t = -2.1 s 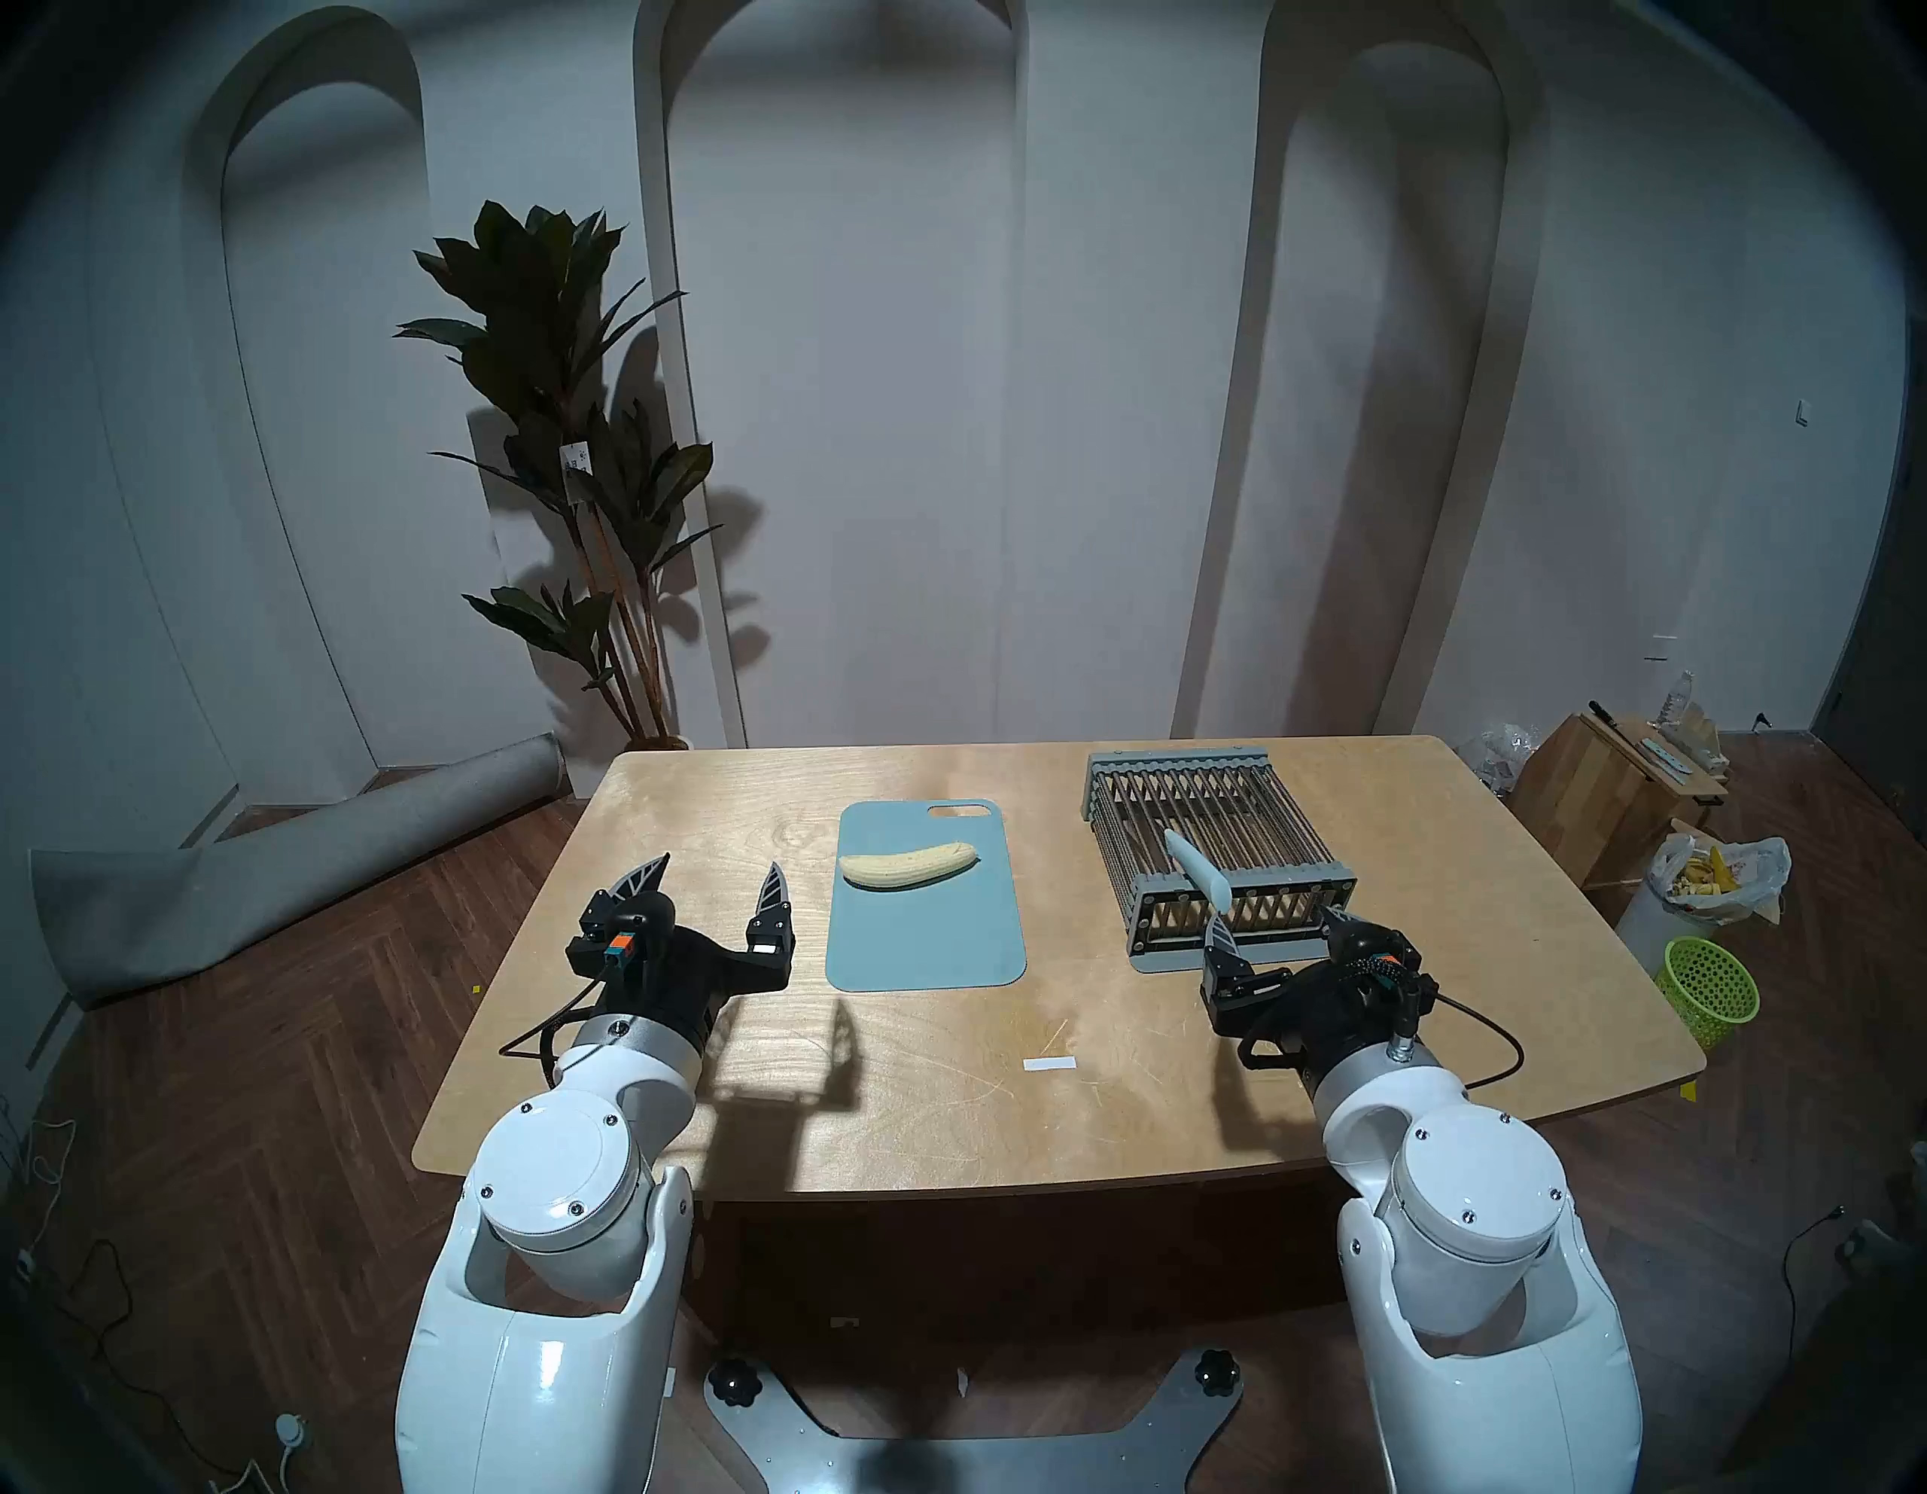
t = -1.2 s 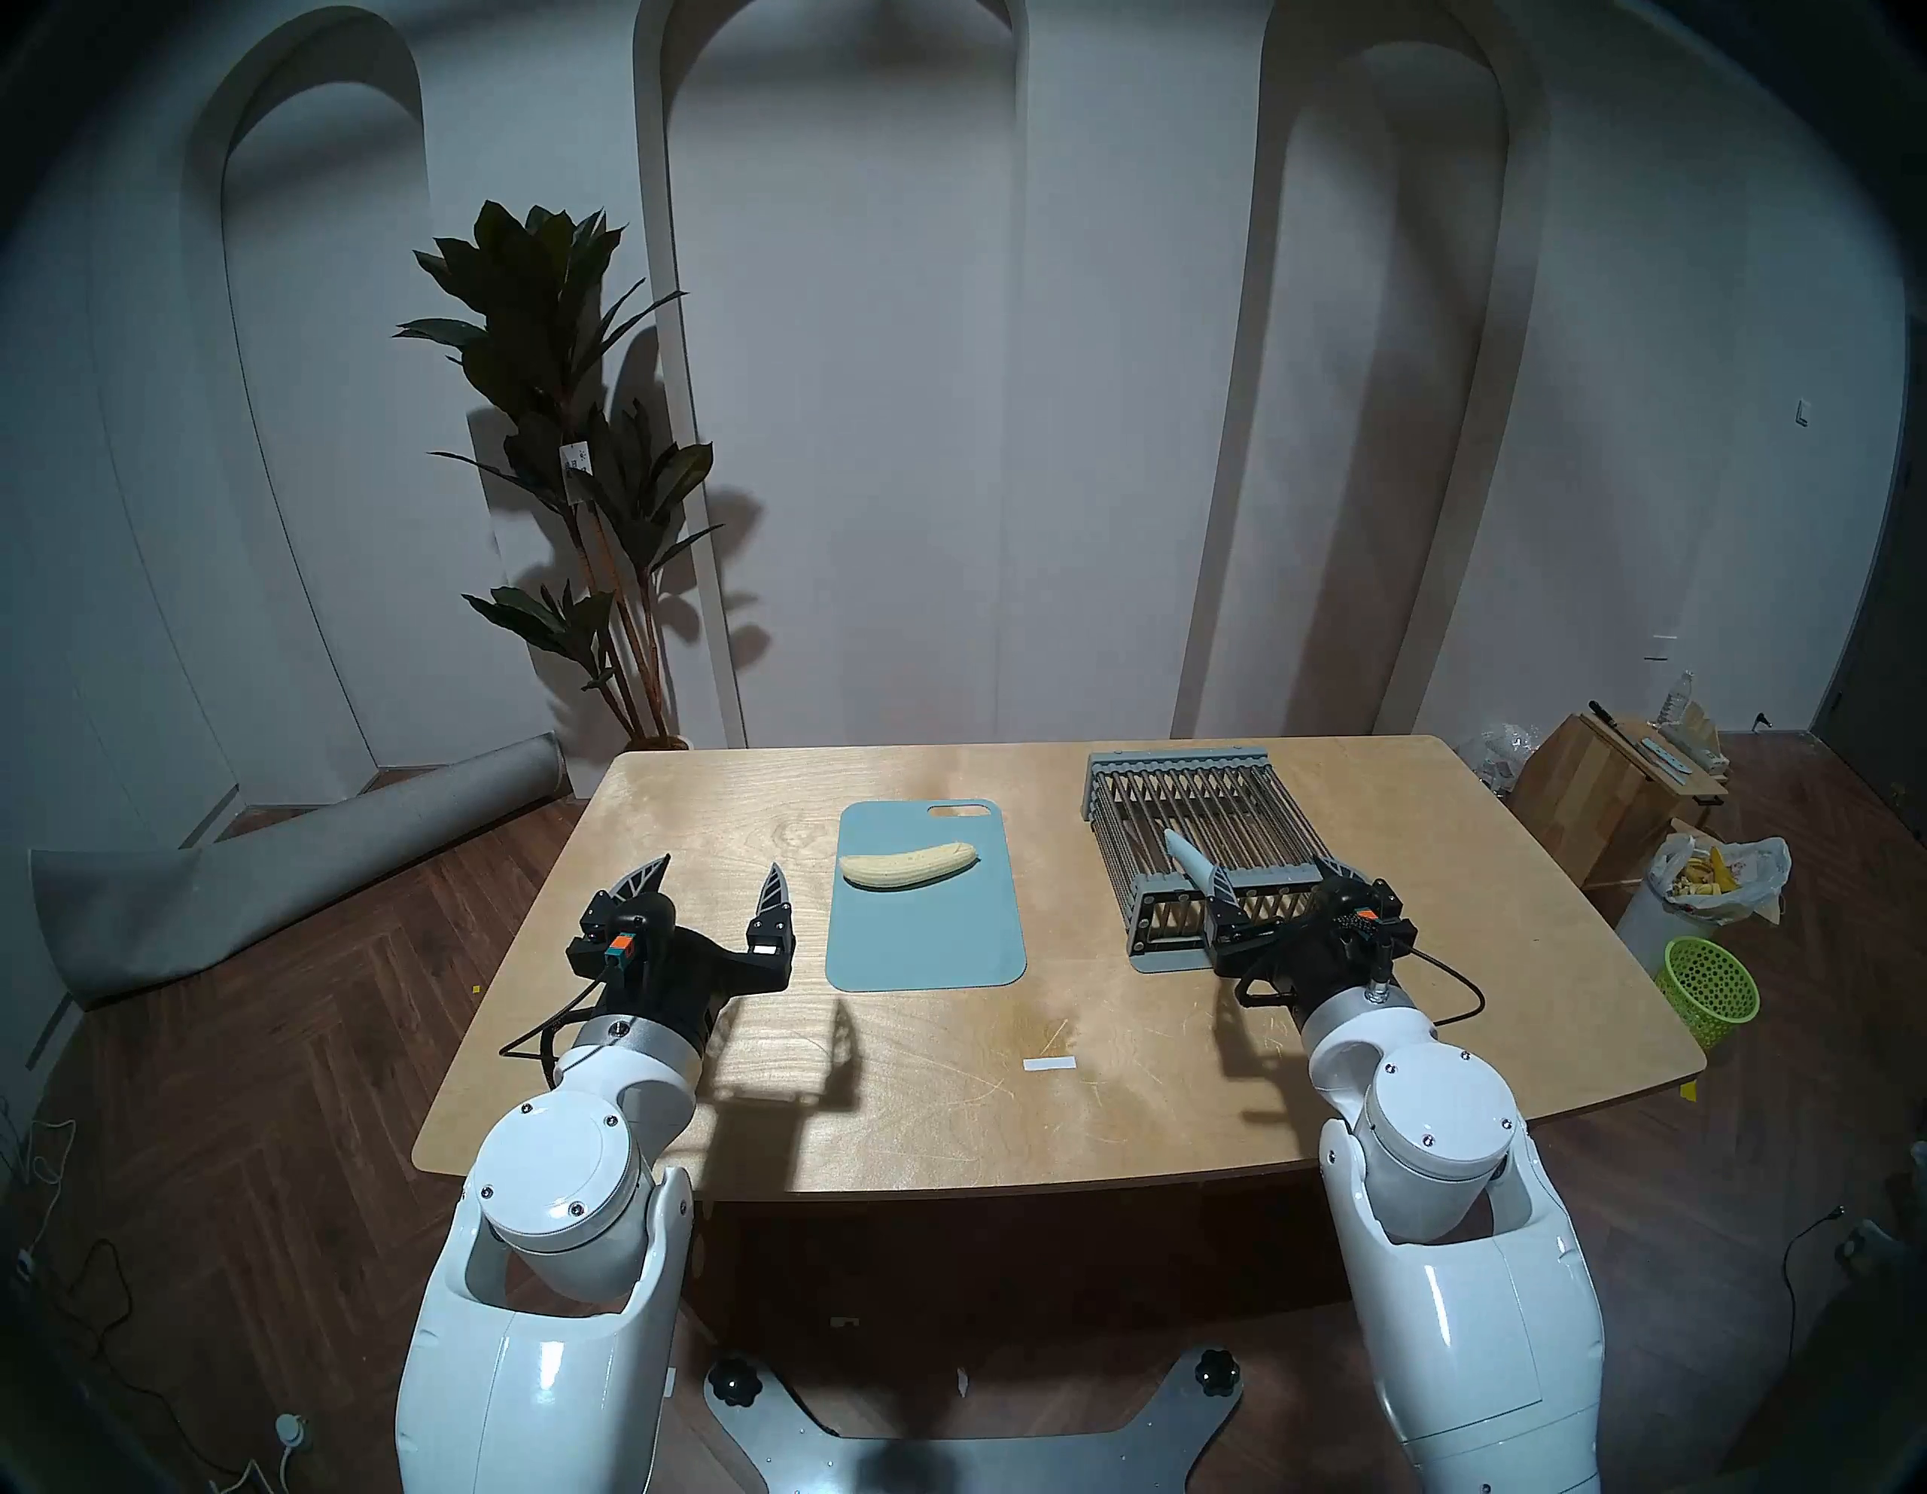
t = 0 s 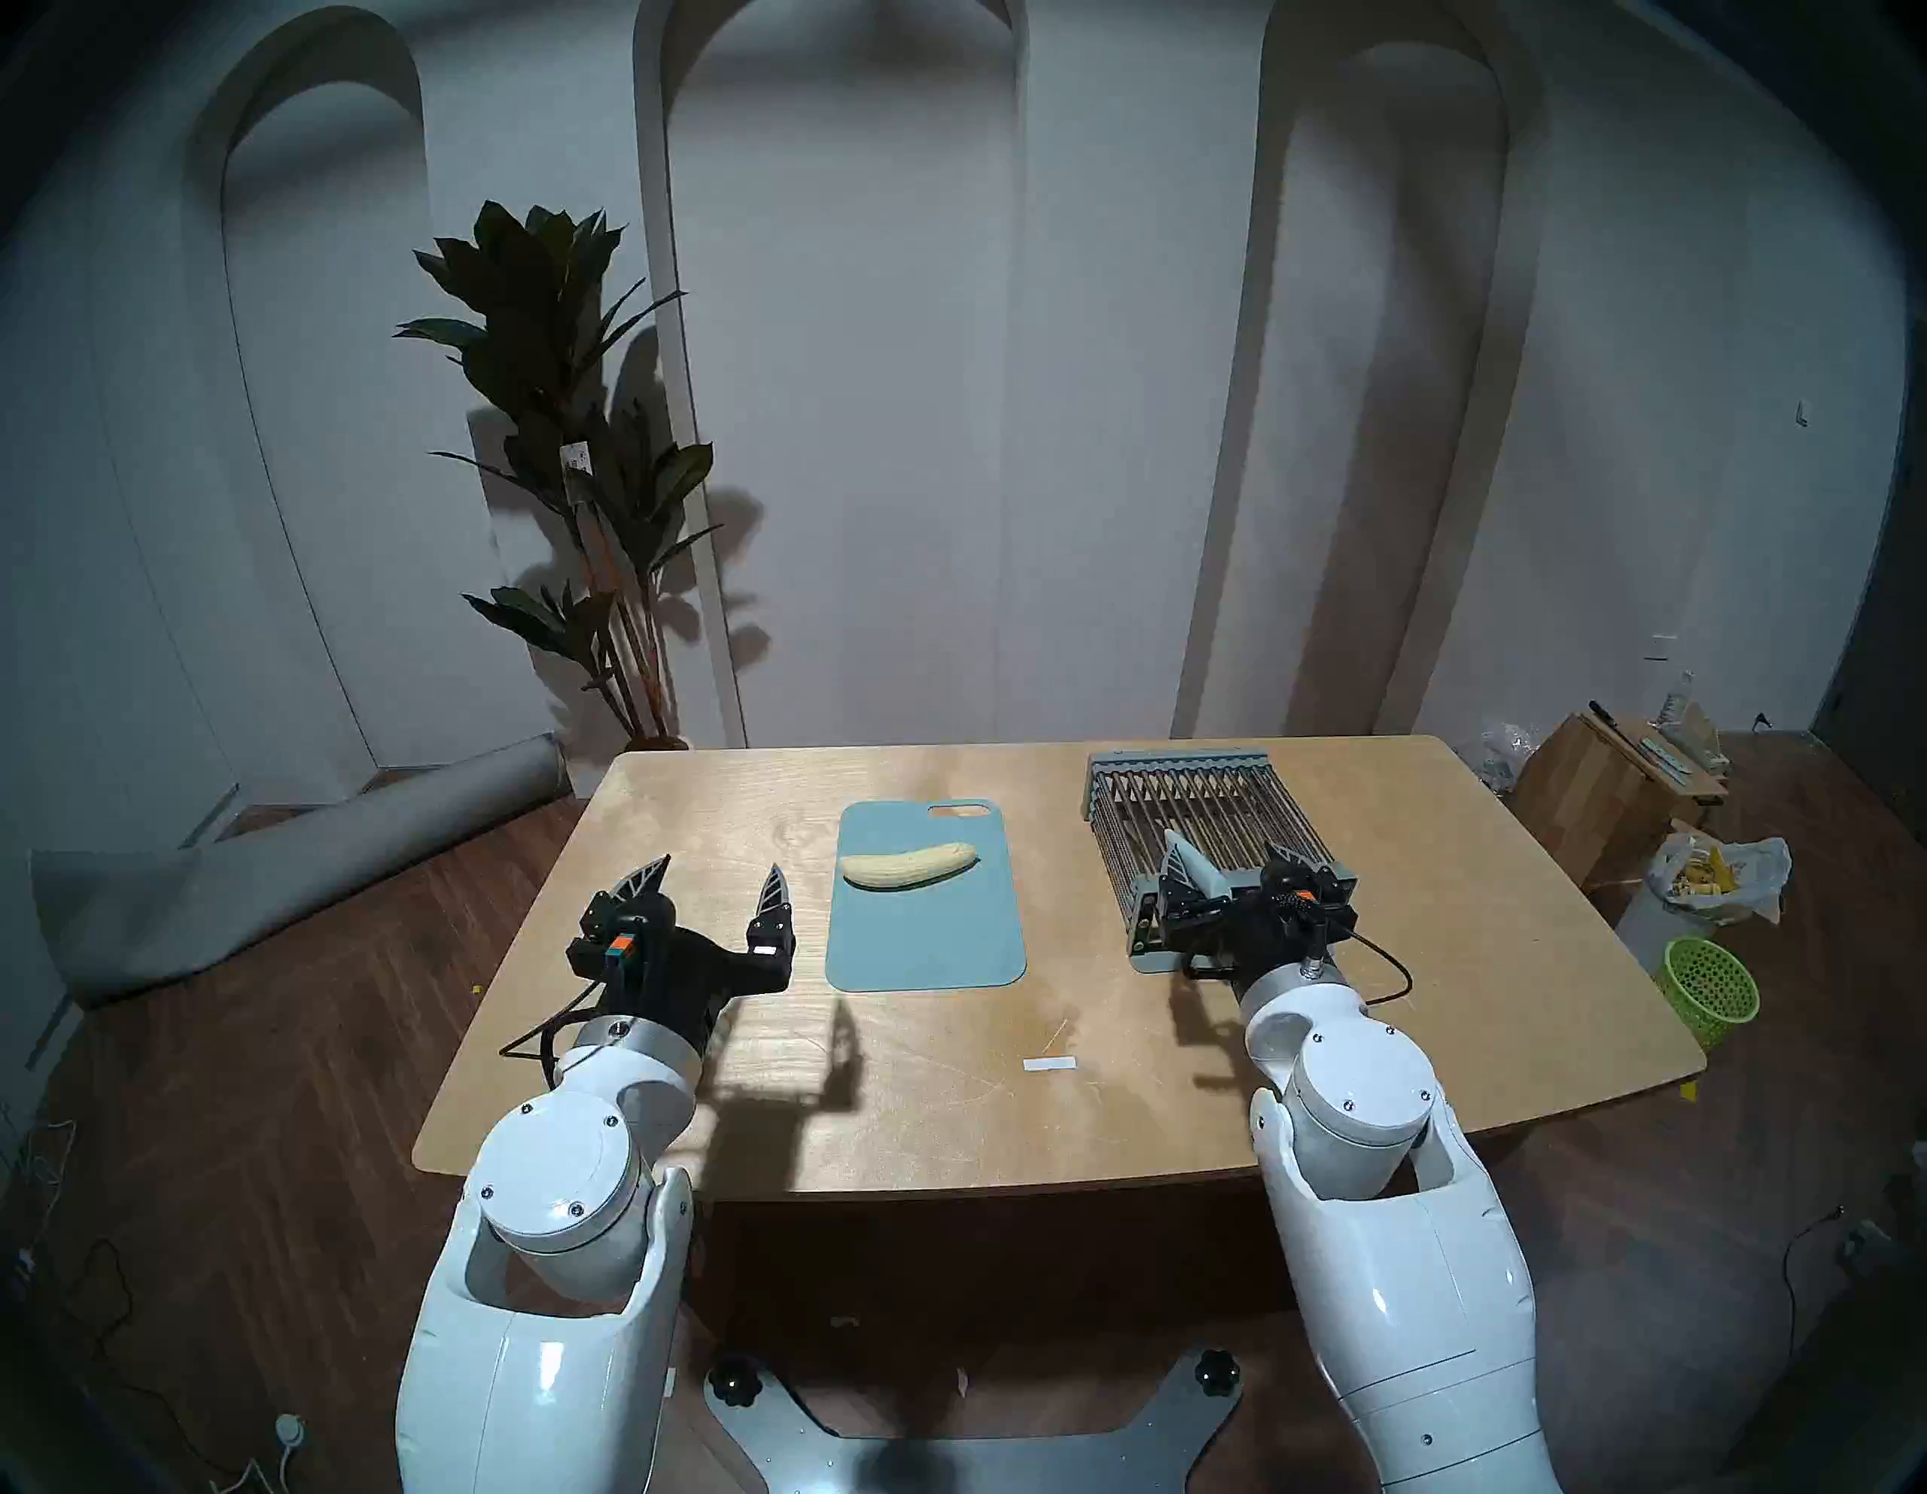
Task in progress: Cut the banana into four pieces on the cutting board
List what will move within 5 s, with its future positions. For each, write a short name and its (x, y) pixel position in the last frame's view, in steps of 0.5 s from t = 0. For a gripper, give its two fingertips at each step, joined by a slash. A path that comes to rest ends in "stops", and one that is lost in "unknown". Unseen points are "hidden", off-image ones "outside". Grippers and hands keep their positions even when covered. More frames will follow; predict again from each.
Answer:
knife with light blue handle: (1177, 849) (1177, 849) (1177, 849) (1177, 849) (1177, 849) (1177, 849) (1177, 849) (1177, 840) (1172, 827) (1144, 801) (1105, 765)
robot's right gripper: (1268, 852)/(1181, 854) (1258, 849)/(1171, 852) (1247, 859)/(1162, 866) (1237, 867)/(1153, 874) (1226, 849)/(1143, 856) (1220, 851)/(1142, 857) (1194, 852)/(1174, 853) (1197, 836)/(1175, 837) (1197, 828)/(1175, 828) (1181, 807)/(1159, 807) (1134, 764)/(1110, 765)

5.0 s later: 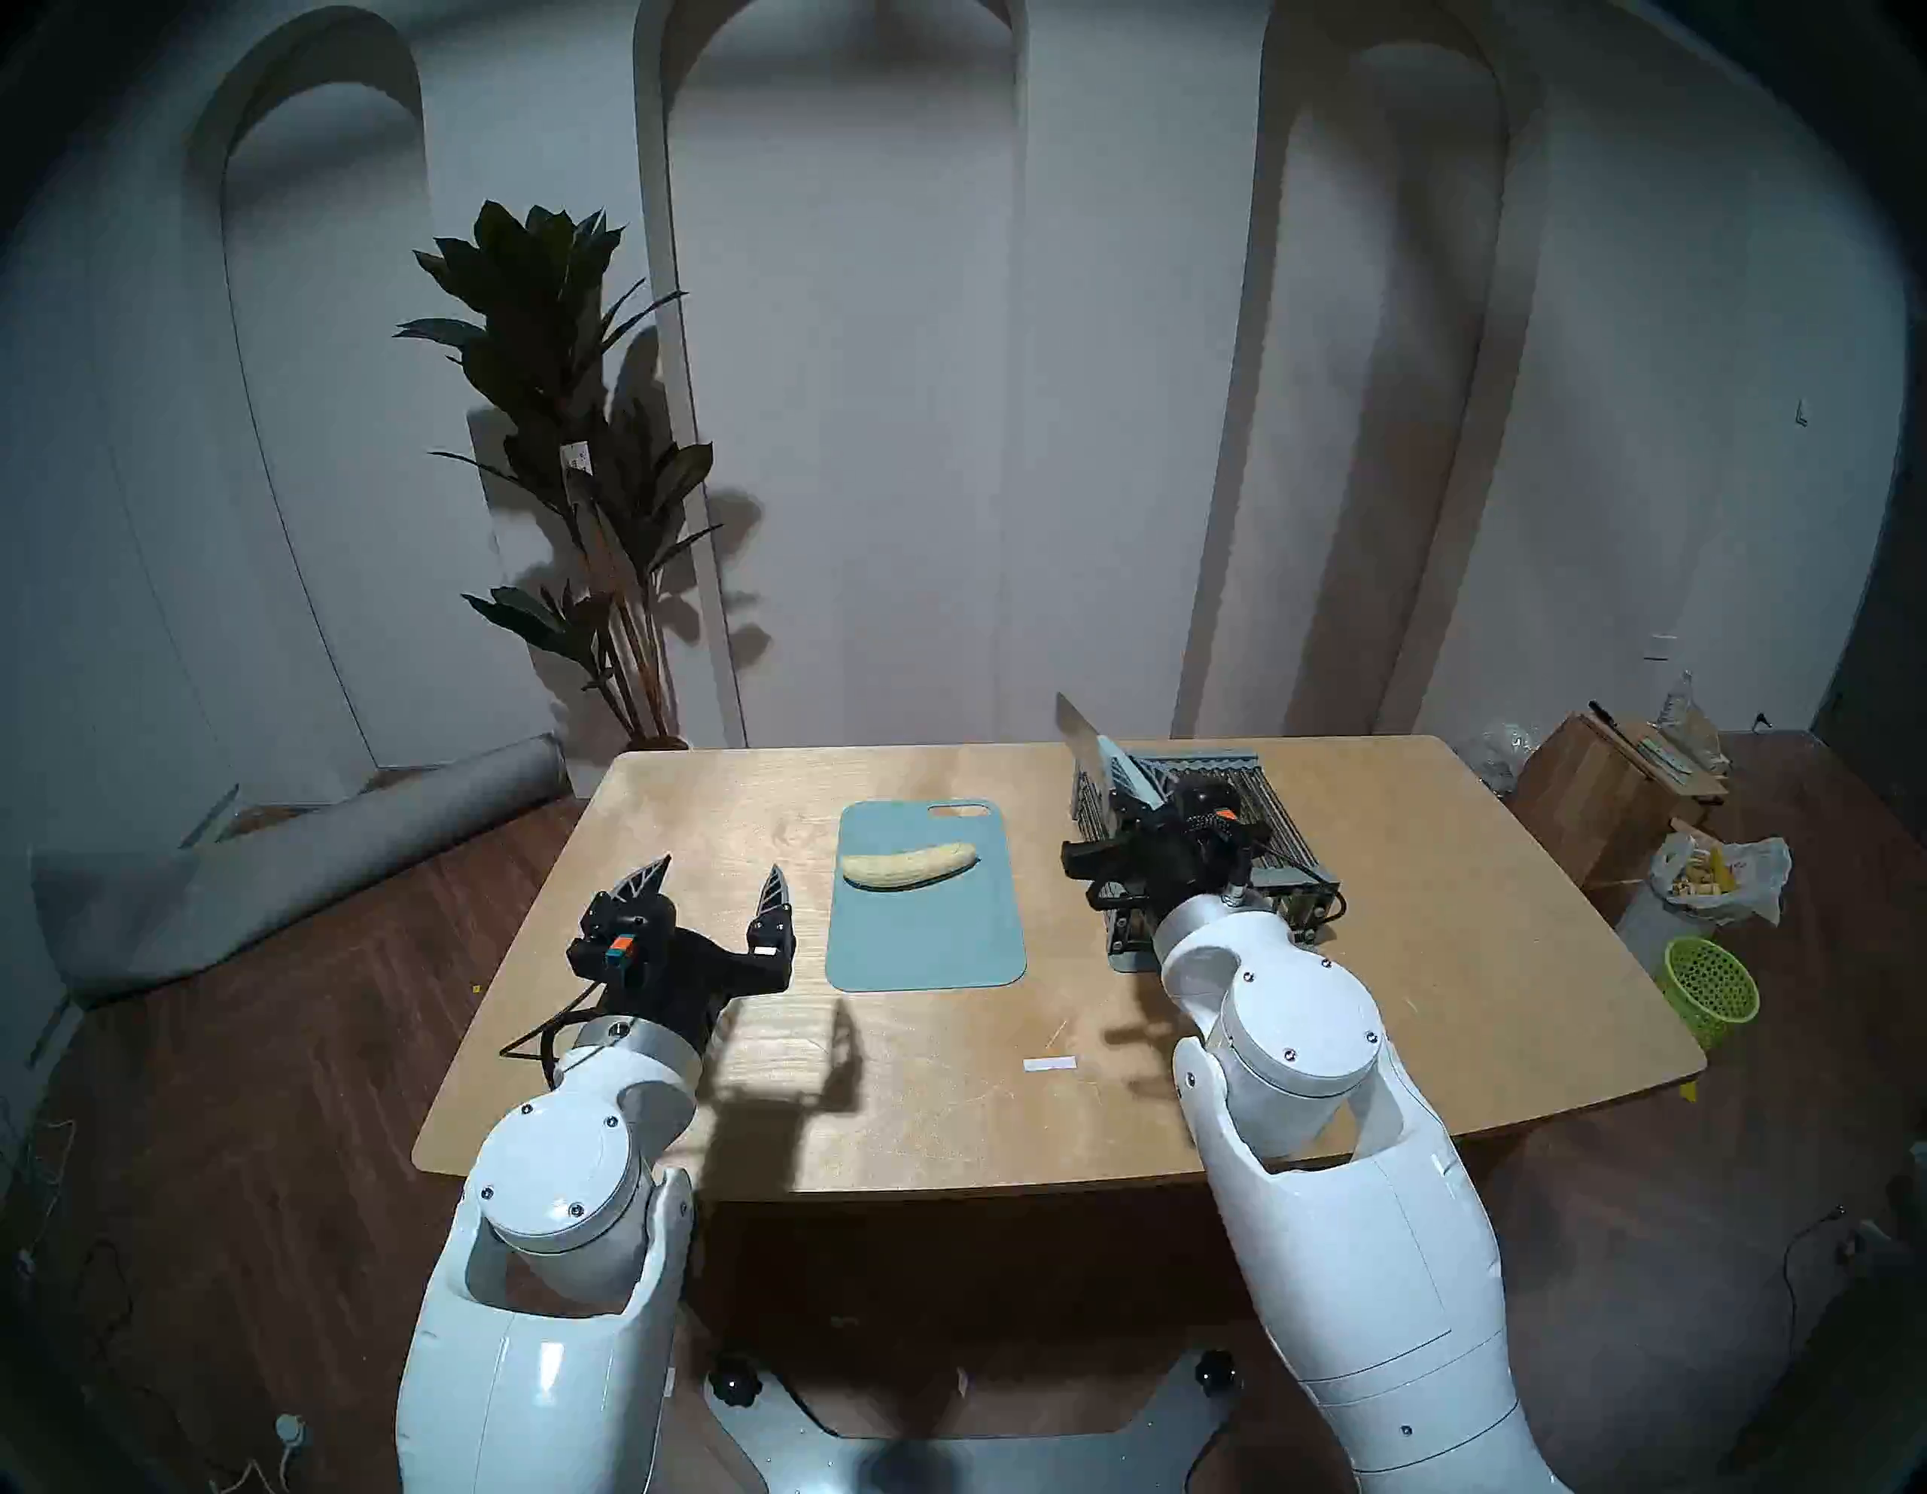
knife with light blue handle: (1105, 765) (1000, 792) (933, 822) (891, 831) (884, 842) (896, 845) (915, 837) (915, 835) (915, 833) (918, 834) (933, 849)
robot's left gripper: (673, 857)/(773, 864) (673, 857)/(773, 865) (662, 819)/(760, 822) (790, 766)/(792, 767) (792, 731)/(795, 733) (861, 727)/(863, 728) (889, 730)/(891, 731) (921, 703)/(922, 704) (942, 691)/(944, 693) (905, 696)/(906, 698) (885, 712)/(886, 713)
robot's right gripper: (1134, 764)/(1110, 765) (1034, 803)/(1012, 809) (972, 834)/(951, 841) (935, 844)/(914, 852) (930, 859)/(909, 867) (938, 862)/(918, 869) (956, 849)/(935, 855) (957, 845)/(935, 851) (952, 842)/(930, 848) (965, 847)/(943, 852) (985, 869)/(962, 874)

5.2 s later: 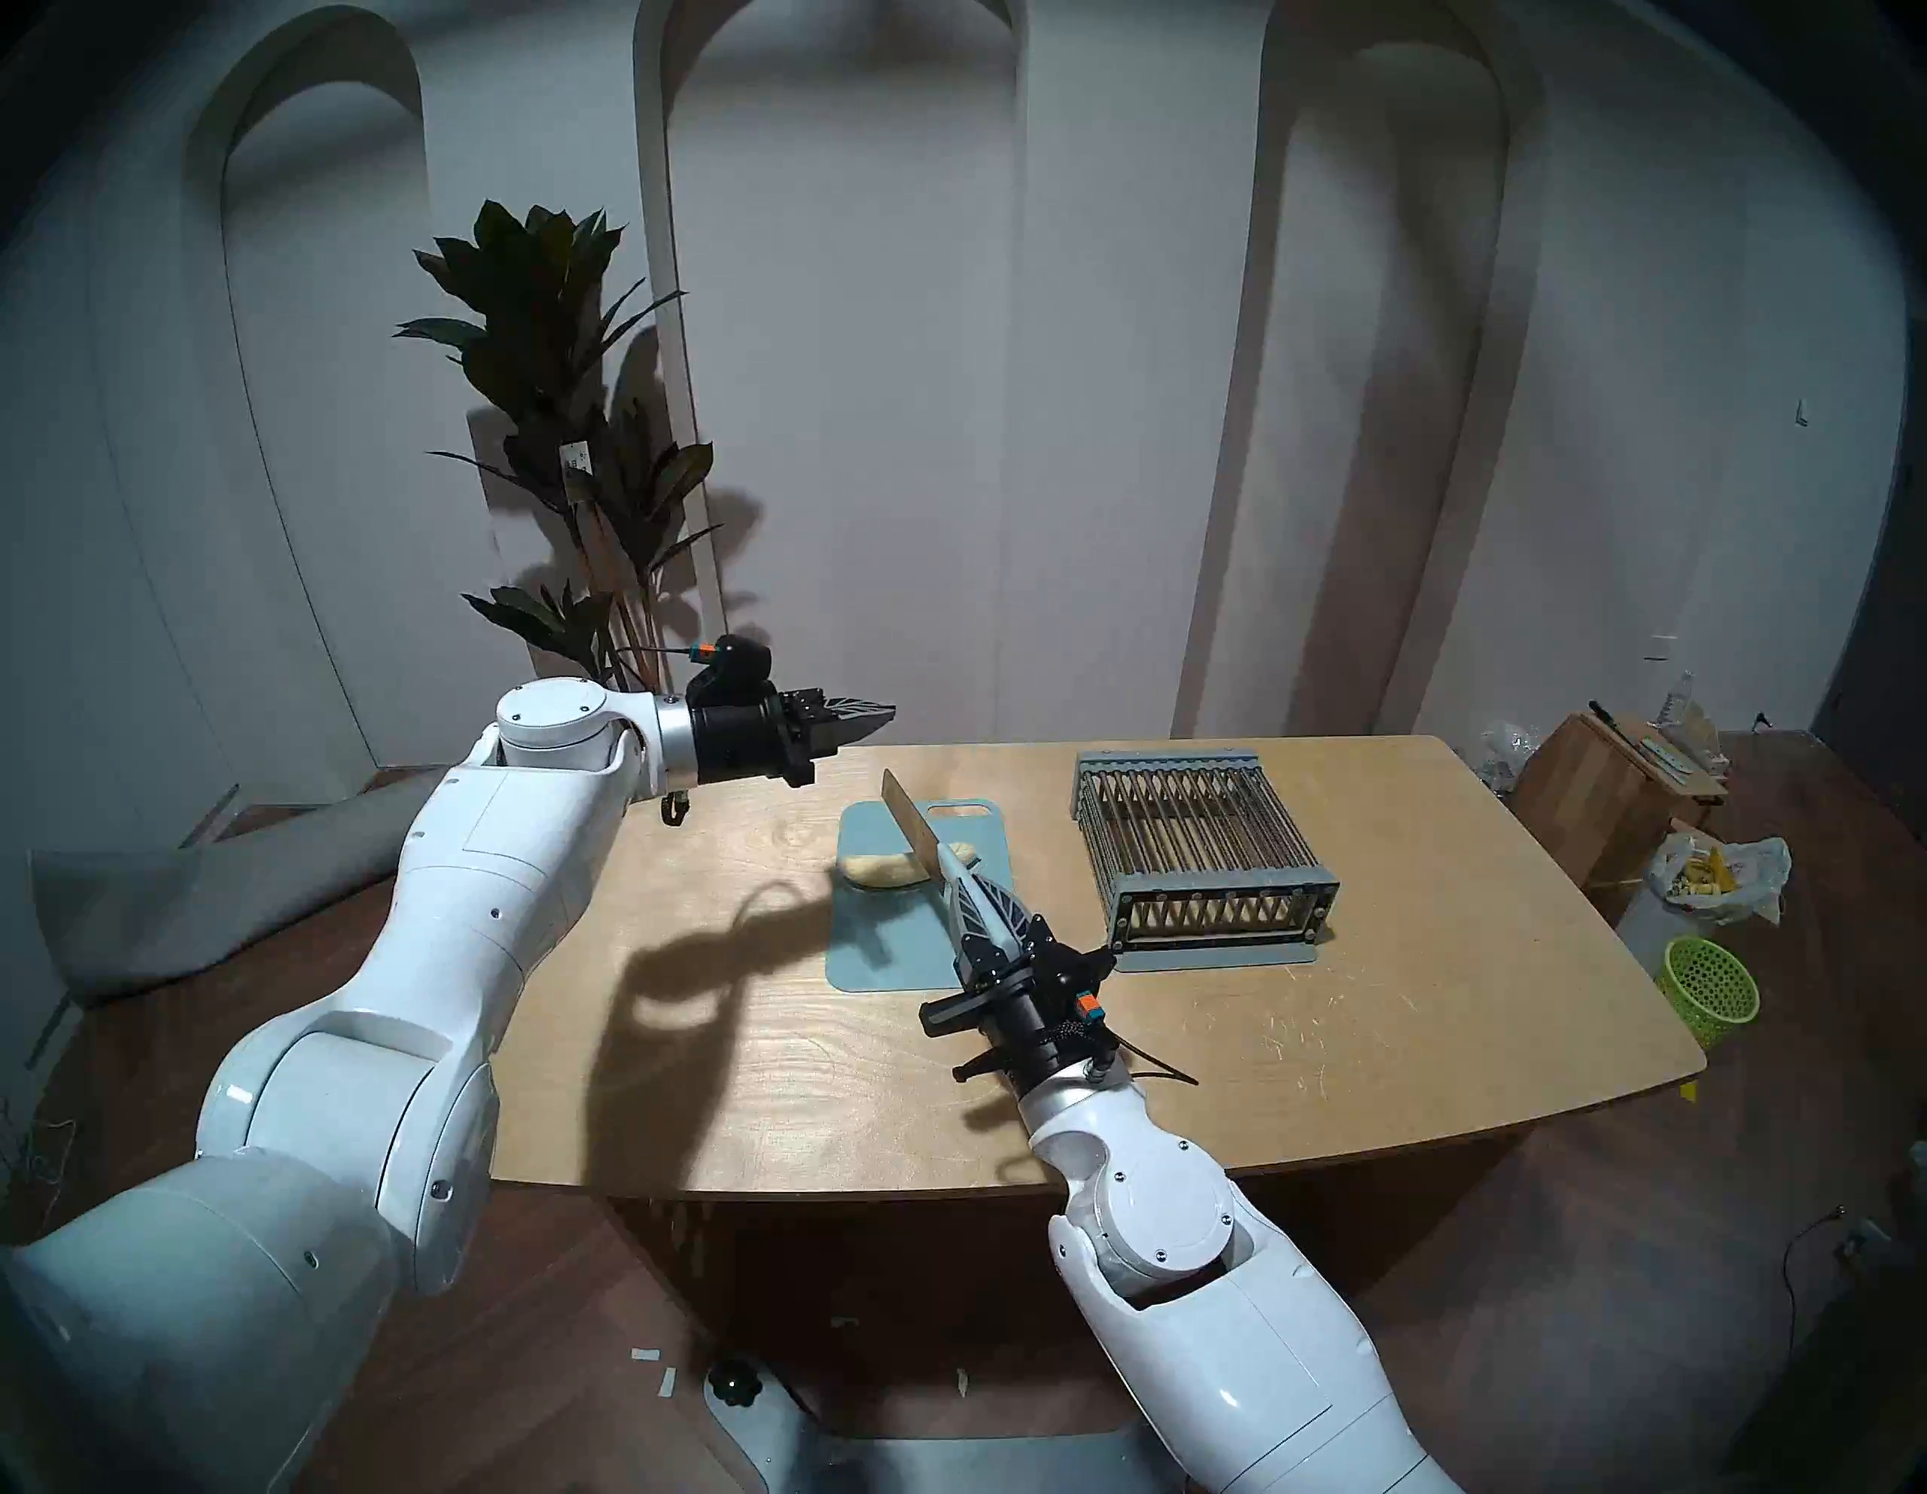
knife with light blue handle: (939, 855) (925, 859) (911, 862) (901, 866) (903, 874) (906, 879) (911, 883) (915, 887) stops
robot's left gripper: (894, 712)/(894, 713) (902, 743)/(903, 745) (906, 779)/(906, 780) (932, 761)/(933, 763) (925, 798)/(926, 800) (916, 811)/(917, 813) (920, 852)/(921, 854) (922, 863)/(922, 865) (918, 874)/(919, 876) stops
robot's right gripper: (978, 883)/(955, 888) (958, 900)/(937, 905) (941, 872)/(919, 878) (930, 872)/(909, 877) (931, 875)/(910, 880) (938, 888)/(917, 893) (947, 897)/(926, 902) (944, 907)/(924, 911) stops

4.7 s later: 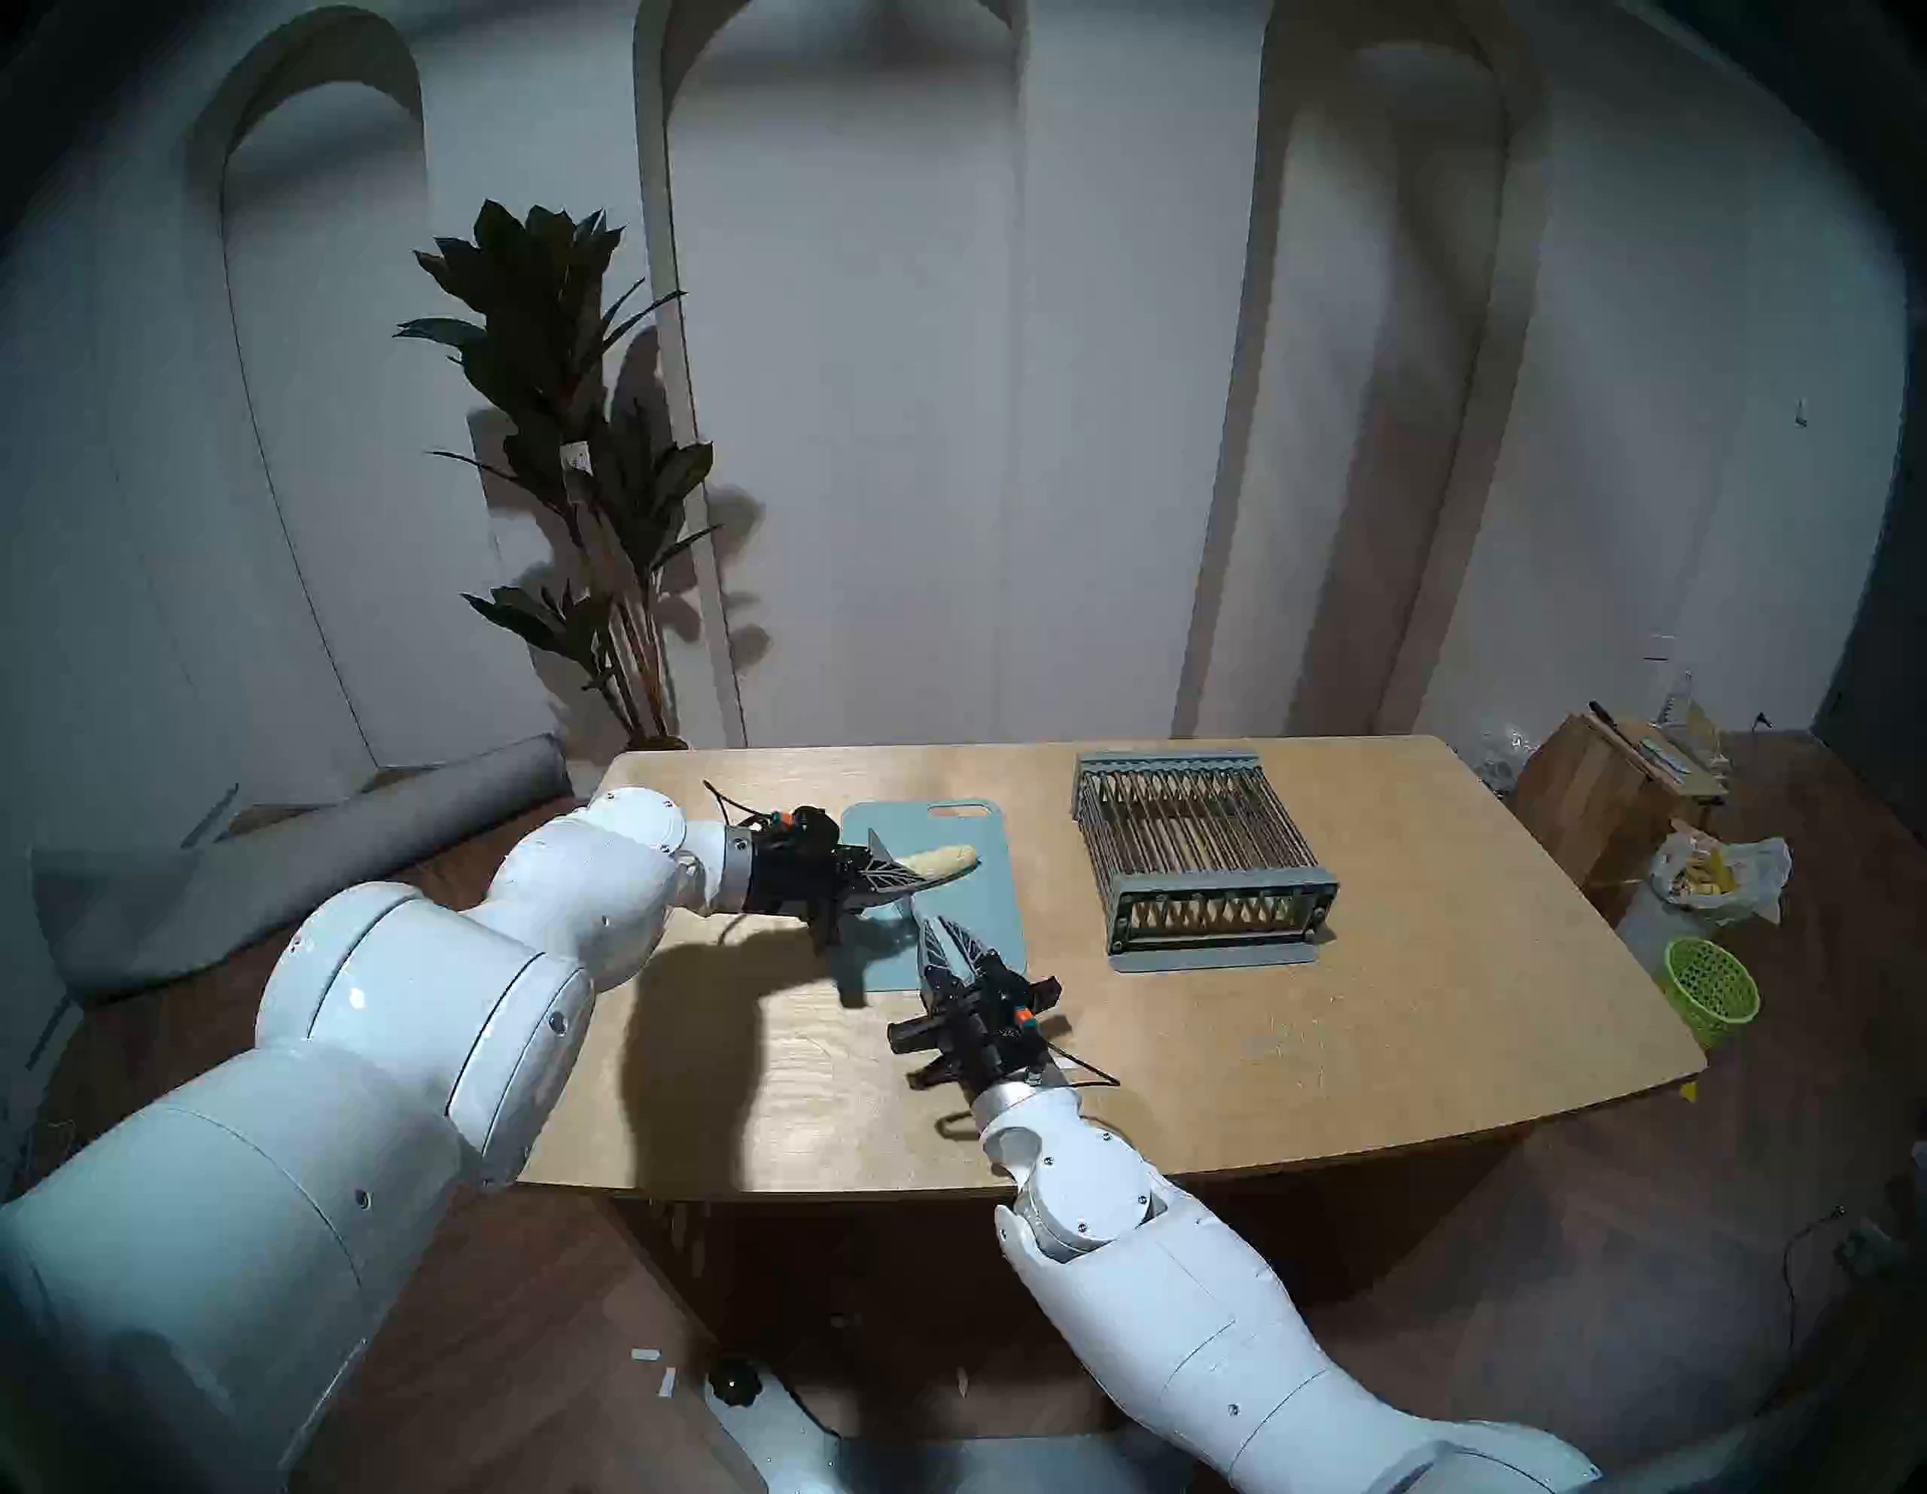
knife with light blue handle: (909, 904) (921, 896) (932, 889) (943, 882) (954, 875) (964, 869) (968, 873) (971, 880) (975, 889) stops
robot's left gripper: (920, 886)/(920, 889) (934, 879)/(934, 881) (952, 872)/(953, 874) (927, 737)/(928, 738) (911, 689)/(912, 690) (971, 731)/(972, 732) (1002, 760)/(1002, 761) (992, 785)/(993, 787) (997, 797)/(998, 799) (1009, 824)/(1010, 826) (1017, 869)/(1018, 870)
robot's right gripper: (942, 924)/(922, 928) (956, 917)/(935, 921) (964, 910)/(944, 913) (959, 888)/(939, 891) (986, 862)/(965, 865) (1006, 890)/(984, 894) (996, 901)/(976, 904) stops

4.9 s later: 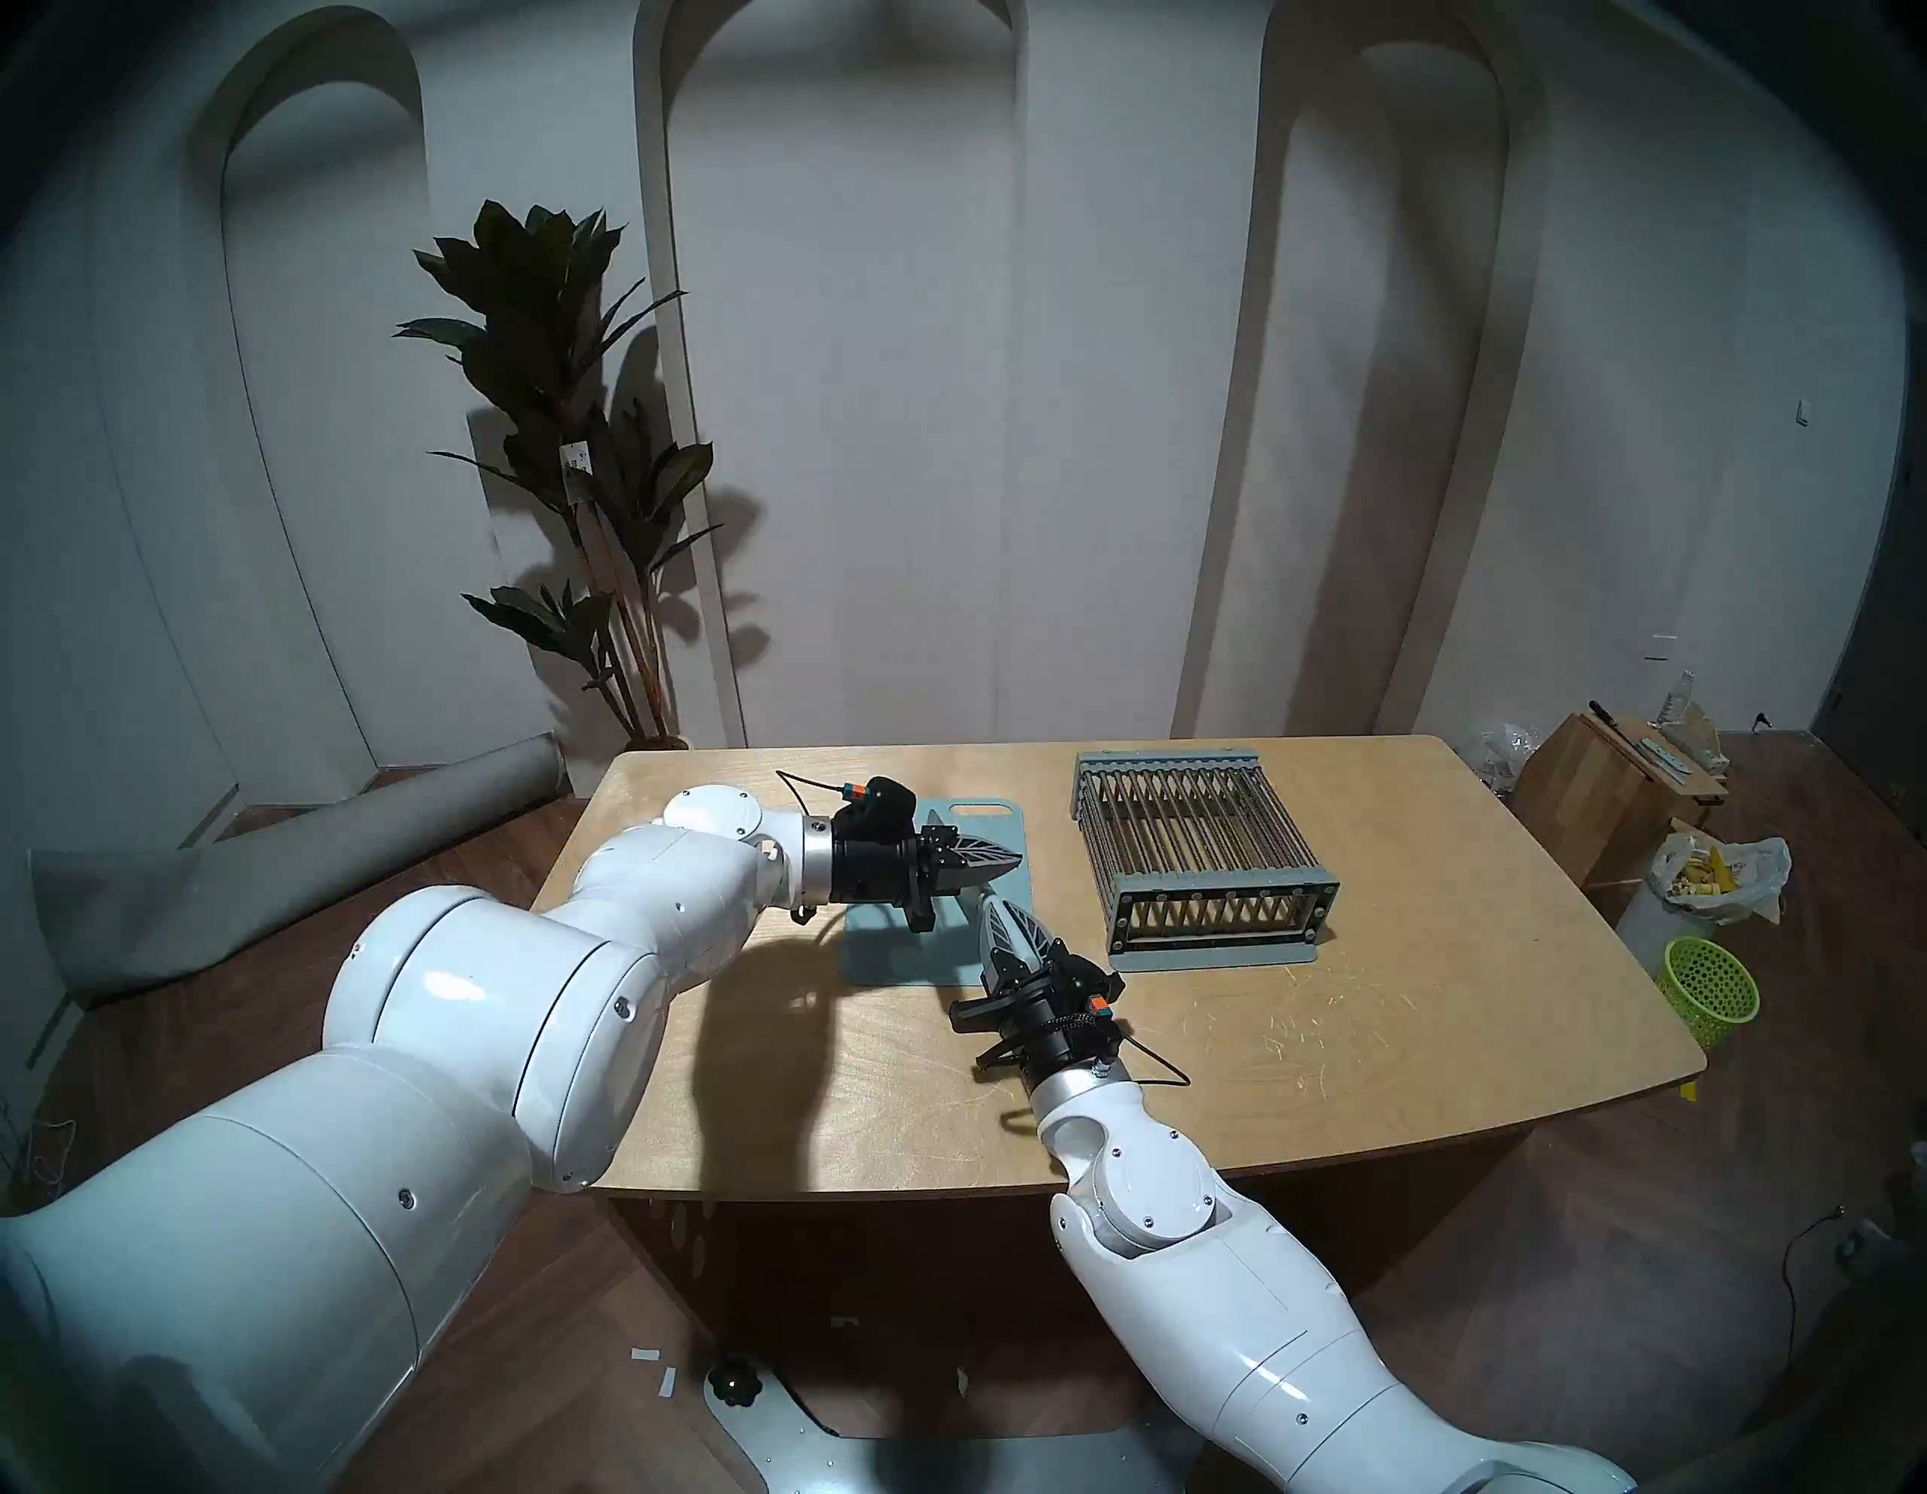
knife with light blue handle: (973, 895) (977, 901) (982, 907) (980, 905) (993, 896) (1018, 885) (1027, 883) (998, 875) (969, 867) (995, 846) (1021, 837)
peeled banana: (924, 867) (924, 867) (924, 867) (928, 867) (944, 864) (964, 858) (967, 855) (942, 860) (918, 864) stops
robot's left gripper: (1017, 863)/(1017, 865) (1019, 883)/(1019, 885) (1020, 894)/(1021, 896) (1016, 905)/(1016, 907) (997, 871)/(998, 872) (969, 776)/(971, 776) (967, 816)/(968, 817) (953, 813)/(953, 815) (926, 729)/(927, 730) (929, 711)/(930, 712) (951, 729)/(952, 729)
robot's right gripper: (1006, 909)/(987, 911) (1008, 911)/(989, 913) (1015, 922)/(995, 924) (1016, 936)/(996, 937) (1028, 915)/(1009, 916) (1058, 897)/(1040, 897) (1066, 896)/(1049, 891) (1034, 892)/(1018, 886) (1010, 873)/(993, 870) (1030, 846)/(1012, 845) (1068, 850)/(1050, 850)

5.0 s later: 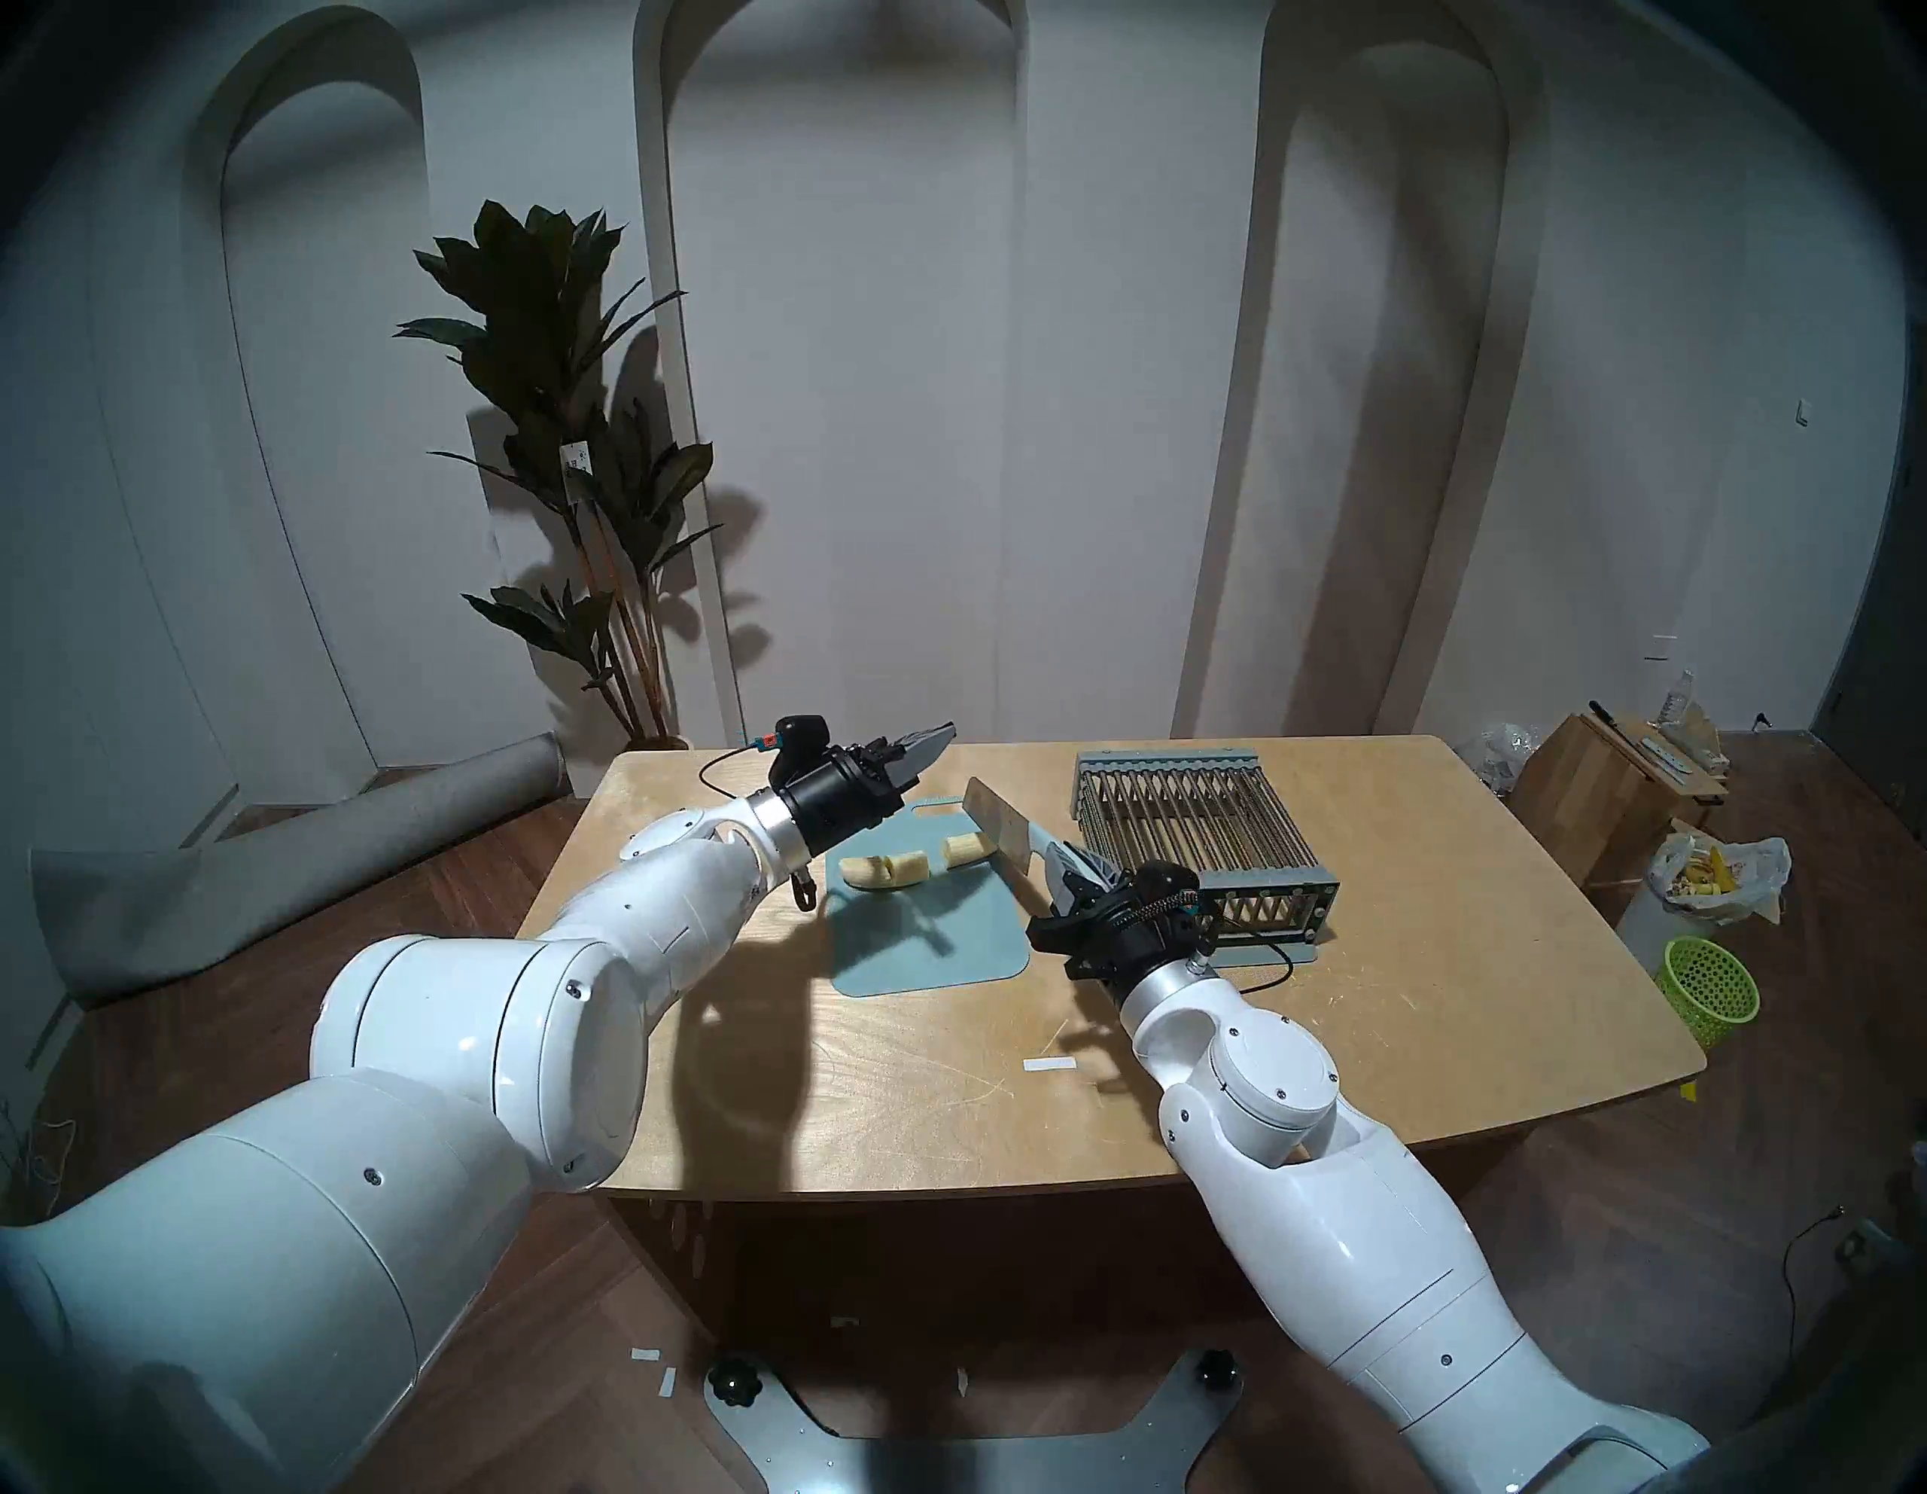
knife with light blue handle: (1021, 837) (1031, 856) (1033, 843) (1020, 836) (1008, 828) (994, 831) (992, 842) (982, 855) (994, 843) (1004, 843) (1008, 851)
robot's left gripper: (951, 729)/(952, 729) (973, 744)/(974, 745) (974, 742)/(975, 743) (1009, 752)/(1010, 752) (1031, 712)/(1032, 713) (1023, 713)/(1024, 713) (1021, 735)/(1022, 736) (1024, 739)/(1026, 740) (1029, 738)/(1030, 738) (1031, 746)/(1032, 747) (1028, 772)/(1029, 773)
robot's right gripper: (1068, 850)/(1050, 850) (1079, 867)/(1061, 868) (1078, 847)/(1060, 848) (1065, 854)/(1048, 856) (1042, 824)/(1025, 826) (1033, 828)/(1016, 830) (1030, 838)/(1013, 840) (1016, 854)/(999, 860) (1029, 839)/(1013, 849) (1043, 834)/(1027, 843) (1043, 847)/(1027, 855)

